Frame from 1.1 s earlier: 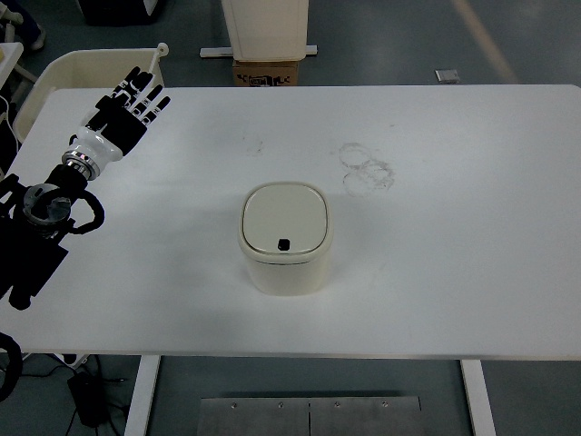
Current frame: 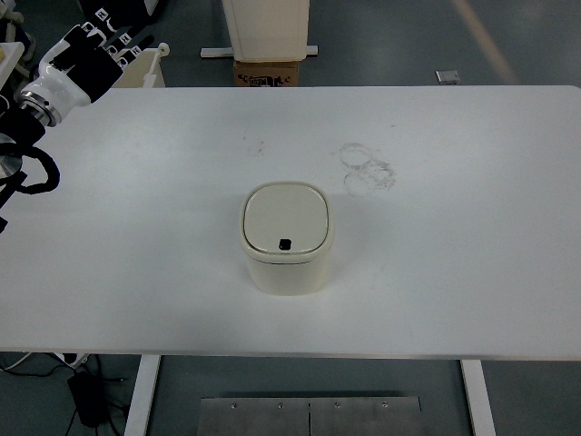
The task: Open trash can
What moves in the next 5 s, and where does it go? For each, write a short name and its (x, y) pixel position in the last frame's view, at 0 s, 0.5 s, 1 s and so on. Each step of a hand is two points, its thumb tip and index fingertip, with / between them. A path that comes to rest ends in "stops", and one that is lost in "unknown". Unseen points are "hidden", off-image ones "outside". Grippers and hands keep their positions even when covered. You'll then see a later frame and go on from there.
cream trash can lid: (285, 218) (285, 218) (285, 218) (285, 218) (285, 218) (285, 218) (285, 218) (285, 214) (285, 195) (285, 167) (283, 166)
black and white left robot hand: (120, 67)/(153, 37) (136, 8)/(139, 1) (188, 18)/(193, 0) (212, 104)/(245, 62) (236, 190)/(298, 124) (243, 258)/(318, 191) (241, 290)/(316, 230) (246, 286)/(318, 226) (261, 200)/(325, 149) (282, 25)/(331, 0) outside

